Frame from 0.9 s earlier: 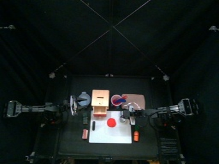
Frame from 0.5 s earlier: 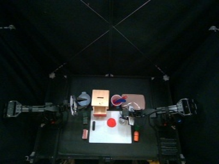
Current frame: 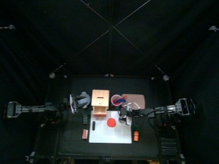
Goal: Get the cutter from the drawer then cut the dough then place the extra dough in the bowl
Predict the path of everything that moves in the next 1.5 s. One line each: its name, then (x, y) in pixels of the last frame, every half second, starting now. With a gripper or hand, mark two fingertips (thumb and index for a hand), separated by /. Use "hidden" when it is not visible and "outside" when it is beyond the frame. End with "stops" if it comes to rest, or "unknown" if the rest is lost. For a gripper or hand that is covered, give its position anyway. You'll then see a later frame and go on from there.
left gripper: (87, 97)/(87, 103) (97, 90)/(94, 95) (99, 91)/(96, 94) (100, 92)/(97, 94)
right gripper: (119, 118)/(120, 114) (111, 117)/(111, 115) (104, 118)/(104, 116) (101, 114)/(101, 112)
human hand: outside (73, 163)/(72, 160) (76, 160)/(76, 155) (77, 158)/(78, 153)

